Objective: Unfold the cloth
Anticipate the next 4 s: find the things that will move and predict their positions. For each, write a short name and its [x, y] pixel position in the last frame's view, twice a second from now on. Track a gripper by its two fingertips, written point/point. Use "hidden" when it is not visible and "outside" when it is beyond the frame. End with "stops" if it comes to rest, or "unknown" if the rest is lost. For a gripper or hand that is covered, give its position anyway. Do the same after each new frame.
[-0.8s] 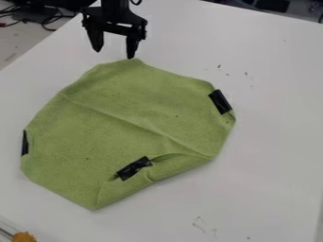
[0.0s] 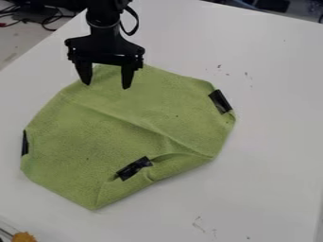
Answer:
green cloth with black tape: [124, 130] [124, 130] [124, 130] [124, 130] [124, 130] [123, 129] [121, 127] [119, 136] [118, 148]
black robot gripper: [88, 85]/[125, 89] [90, 129]/[130, 129] [90, 169]/[131, 166] [91, 187]/[131, 183] [97, 189]/[133, 186] [106, 184]/[124, 185] [103, 180]/[114, 182] [96, 203]/[106, 203] [87, 230]/[110, 228]

